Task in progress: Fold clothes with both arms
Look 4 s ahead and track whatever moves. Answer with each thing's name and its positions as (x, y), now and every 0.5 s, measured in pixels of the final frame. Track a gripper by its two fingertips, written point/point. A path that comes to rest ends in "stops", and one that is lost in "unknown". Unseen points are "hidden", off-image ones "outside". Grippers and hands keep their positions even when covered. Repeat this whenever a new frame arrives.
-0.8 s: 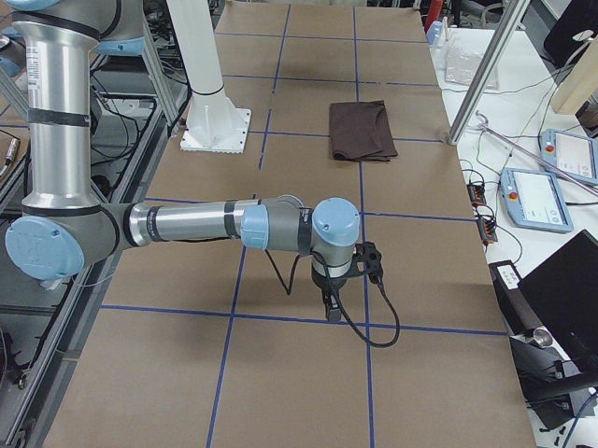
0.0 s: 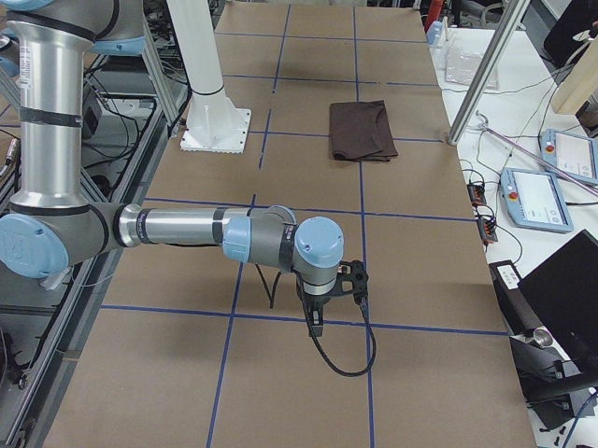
robot's right gripper: (312, 293)/(314, 329) (308, 294)/(308, 330) (305, 303)/(304, 340) (318, 296)/(315, 331) (321, 291)/(319, 325) stops

